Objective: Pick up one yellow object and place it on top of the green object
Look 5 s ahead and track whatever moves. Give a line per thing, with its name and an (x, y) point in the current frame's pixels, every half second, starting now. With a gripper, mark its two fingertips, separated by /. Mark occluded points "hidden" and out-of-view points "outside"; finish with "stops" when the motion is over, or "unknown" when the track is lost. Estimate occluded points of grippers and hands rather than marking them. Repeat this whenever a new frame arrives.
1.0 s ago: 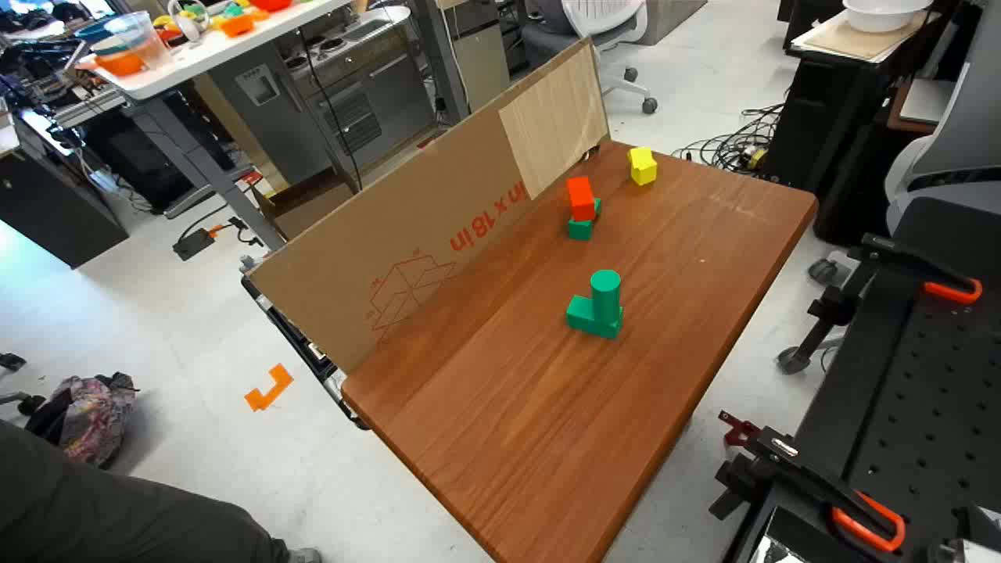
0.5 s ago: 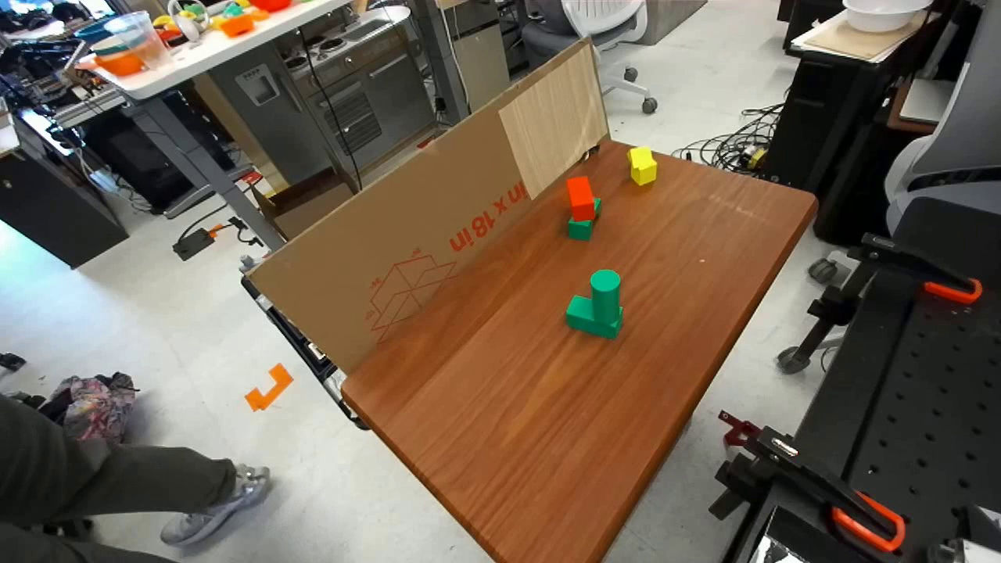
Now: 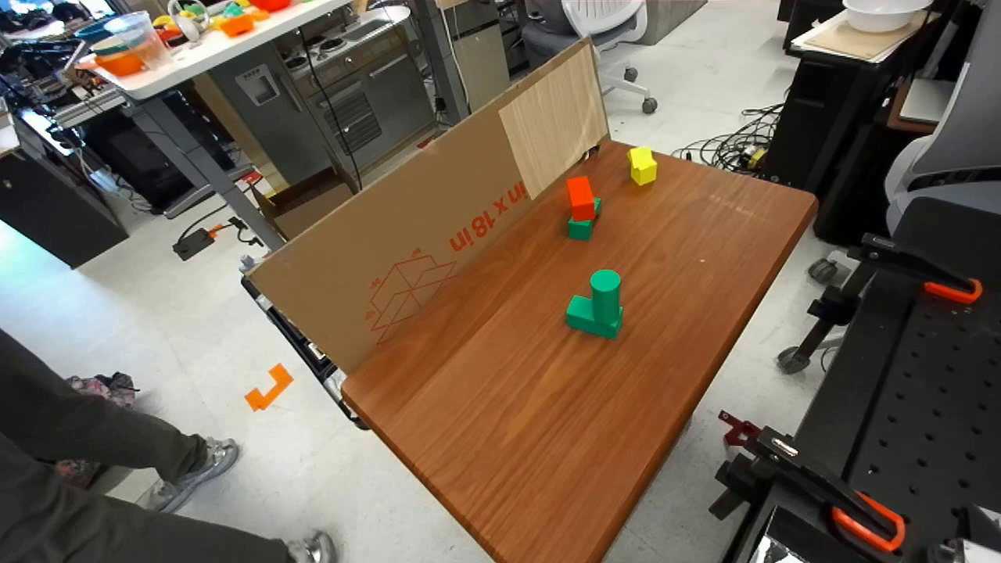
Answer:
gripper: outside outside outside (932, 94)/(838, 122) (848, 150)/(765, 165) (780, 158)/(710, 172) (737, 142)/(671, 157) (712, 134)/(649, 149) (699, 145)/(639, 160) (685, 135)/(627, 150) (676, 143)/(620, 159)

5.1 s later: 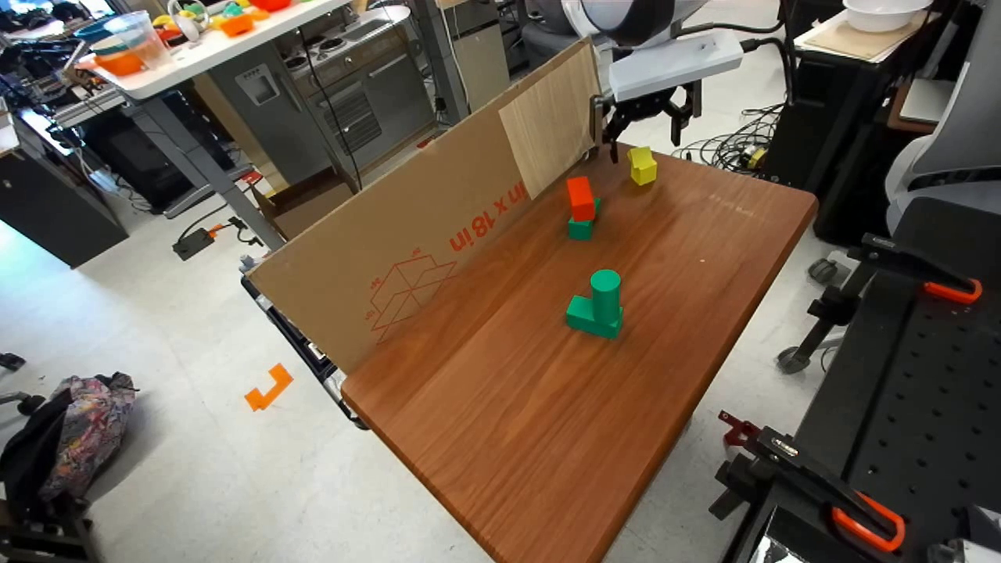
yellow triangular block: (640, 156) (640, 156) (655, 160) (671, 164) (687, 177) (692, 236) (661, 245) (642, 254) (624, 263) (610, 270) (604, 273)
gripper: (674, 144)/(618, 160) (655, 150)/(619, 163) (646, 147)/(626, 154) (656, 108)/(634, 116) (699, 175)/(676, 187) (691, 224)/(673, 242) (660, 234)/(642, 254) (645, 238)/(630, 261) (625, 244)/(613, 268) (603, 258)/(591, 282) (597, 246)/(571, 293)

